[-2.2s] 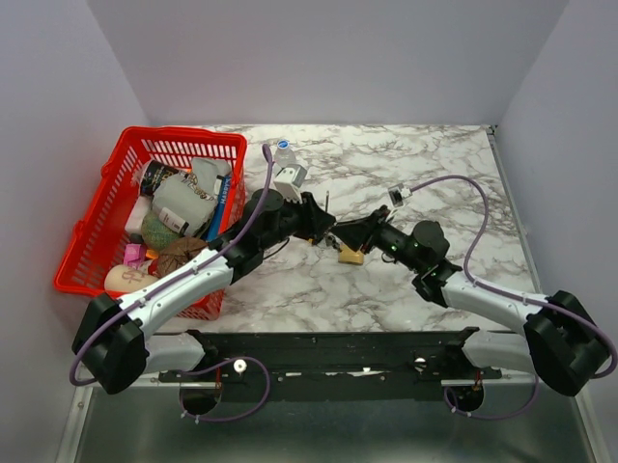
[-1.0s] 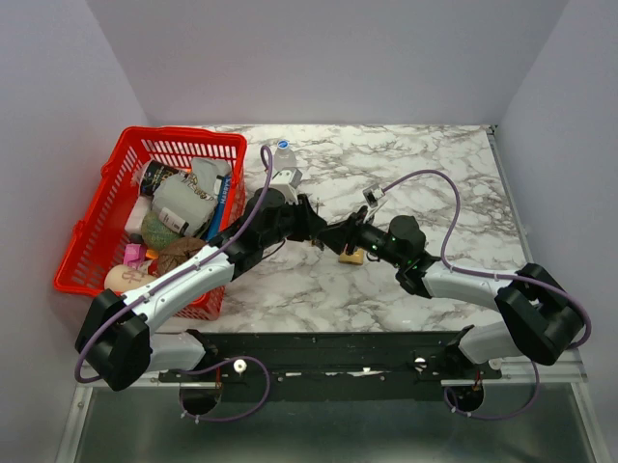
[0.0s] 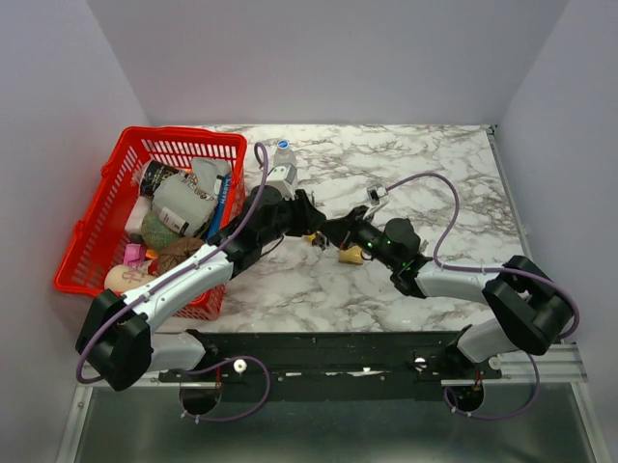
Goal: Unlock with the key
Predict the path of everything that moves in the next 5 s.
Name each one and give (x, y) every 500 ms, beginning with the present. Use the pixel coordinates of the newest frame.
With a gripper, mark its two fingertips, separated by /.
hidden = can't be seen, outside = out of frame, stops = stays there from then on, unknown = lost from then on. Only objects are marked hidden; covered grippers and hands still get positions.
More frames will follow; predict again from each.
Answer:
small brass padlock with key chain: (317, 214) (331, 202) (348, 194) (344, 194) (350, 195) (356, 196) stops
robot's left gripper: (312, 215)/(325, 216) (295, 209)/(323, 211) (289, 202)/(317, 205) stops
robot's right gripper: (318, 222)/(319, 222) (330, 217)/(331, 216) (347, 206)/(348, 206) (343, 206)/(344, 206) (351, 204)/(352, 205) (357, 205)/(358, 206) (355, 198)/(364, 205) (358, 198)/(371, 207) (372, 195)/(388, 201) (394, 203)/(412, 203) (403, 221)/(417, 218)

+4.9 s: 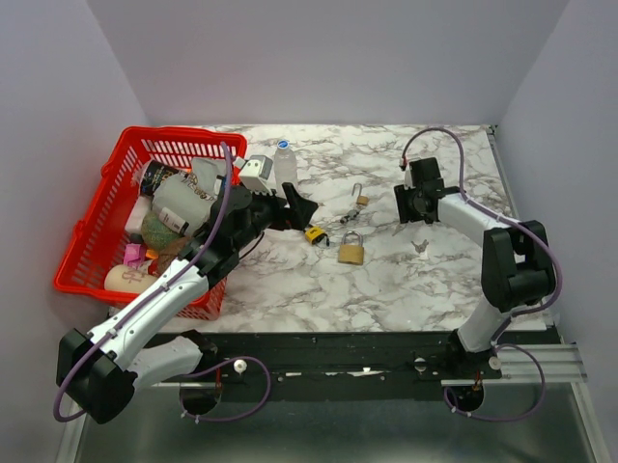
small silver key: (399, 230) (399, 230) (399, 230) (396, 233) (391, 243) (388, 250) (387, 250) (384, 249) stops
robot's right gripper: (403, 218)/(417, 215) (403, 218)/(415, 215) (401, 222)/(409, 219) (395, 226)/(401, 224) (382, 240)/(390, 238) (383, 243)/(396, 241) (380, 241)/(389, 241) (384, 240)/(384, 240) (382, 233)/(382, 233) (374, 237)/(386, 237) (372, 241)/(386, 240)

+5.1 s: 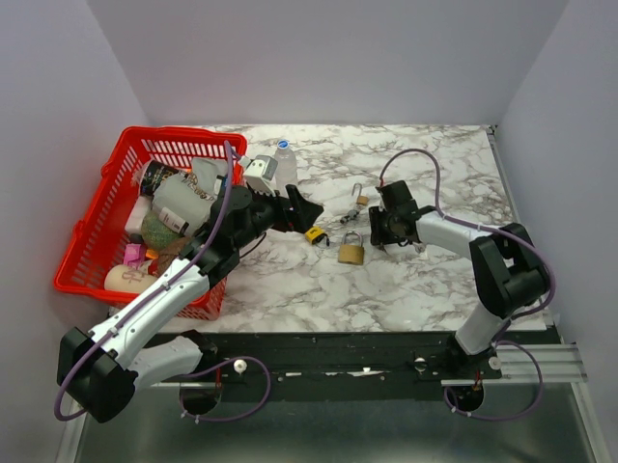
small silver key: (381, 248) (380, 250) (378, 251) (377, 251) (376, 252) (374, 251) (372, 251) (371, 244) (368, 227) stops
robot's left gripper: (294, 200)/(321, 206) (294, 200)/(321, 206) (294, 200)/(321, 206) (294, 200)/(321, 206) (294, 200)/(321, 206) (294, 200)/(321, 206) (294, 200)/(321, 206) (294, 200)/(321, 206) (313, 204)/(334, 218) (343, 221)/(356, 247) (356, 226)/(368, 253)
robot's right gripper: (372, 241)/(385, 239) (378, 240)/(382, 240) (380, 244)/(384, 244) (375, 250)/(385, 250) (371, 250)/(380, 250) (369, 247)/(375, 248) (369, 247)/(372, 247) (370, 245)/(370, 245) (370, 223)/(370, 223) (367, 216)/(367, 216) (366, 222)/(366, 222)

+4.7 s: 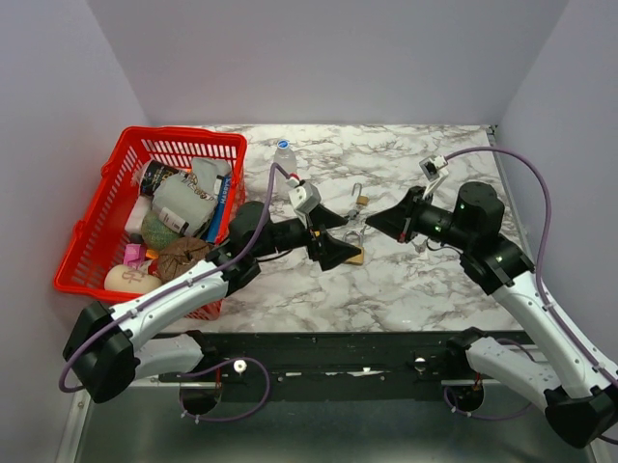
small silver key: (364, 226) (363, 228) (362, 230) (355, 254) (351, 280) (349, 284) (348, 285) (355, 264) (363, 243) (355, 229) (349, 231)
robot's left gripper: (348, 221)/(361, 248) (359, 228)/(369, 251) (365, 238)/(365, 238) (356, 248)/(356, 248) (350, 286)/(350, 286) (349, 289)/(349, 289) (349, 289)/(349, 289) (347, 276)/(348, 284) (338, 220)/(352, 232) (336, 234)/(353, 226) (334, 247)/(346, 227)
robot's right gripper: (367, 220)/(367, 220) (366, 222)/(366, 222) (365, 225)/(365, 225) (368, 234)/(375, 228) (356, 258)/(358, 251) (349, 275)/(351, 271) (348, 280)/(348, 278) (348, 277)/(348, 277) (366, 246)/(366, 246) (359, 226)/(359, 226) (352, 229)/(352, 229)

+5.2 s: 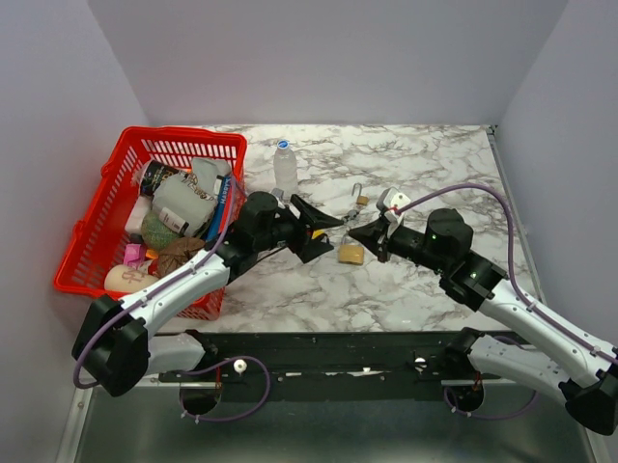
small silver key: (346, 231) (337, 233) (335, 235) (341, 234) (347, 224) (339, 235) (339, 241) (338, 242) (338, 242) (335, 245) (332, 248)
robot's left gripper: (333, 244)/(341, 222) (336, 241)/(342, 215) (340, 236)/(342, 226) (341, 231)/(341, 231) (342, 223)/(342, 223) (339, 235)/(339, 235) (333, 234)/(333, 234) (340, 232)/(340, 232) (342, 234)/(342, 234) (338, 228)/(338, 228) (342, 234)/(342, 234)
robot's right gripper: (349, 232)/(349, 232) (340, 231)/(340, 231) (336, 236)/(336, 236) (337, 242)/(337, 242) (339, 251)/(350, 232) (341, 246)/(357, 230) (328, 253)/(341, 236) (327, 262)/(338, 241) (331, 254)/(333, 246) (332, 258)/(335, 249) (326, 259)/(330, 249)

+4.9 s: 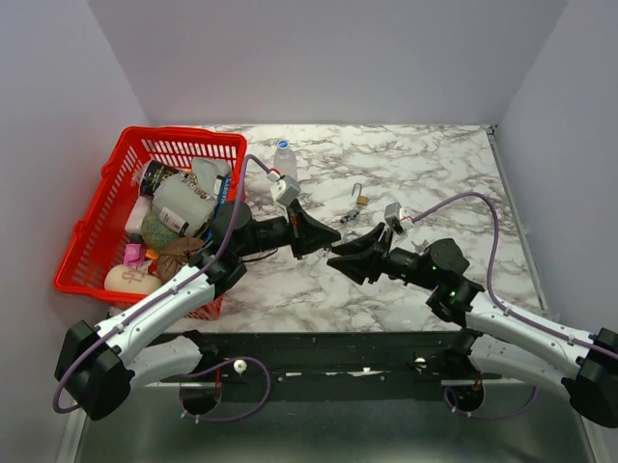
small silver key: (332, 248) (331, 247) hidden hidden (377, 233) (384, 239) hidden hidden hidden (351, 240) (353, 247)
robot's left gripper: (341, 233)/(341, 233) (342, 235)/(342, 235) (341, 234)/(342, 236) (316, 207)/(334, 234) (329, 223)/(354, 241) (354, 222)/(379, 226) (372, 222)/(392, 225) (379, 238)/(388, 240) (384, 239)/(384, 239) (345, 219)/(345, 219) (355, 243)/(355, 243)
robot's right gripper: (328, 260)/(332, 249) (325, 254)/(328, 245) (325, 248)/(325, 248) (335, 244)/(335, 244) (375, 238)/(375, 238) (383, 245)/(383, 245) (379, 248)/(379, 248) (381, 247)/(381, 247) (377, 249)/(383, 248) (368, 250)/(386, 233) (351, 268)/(358, 250)

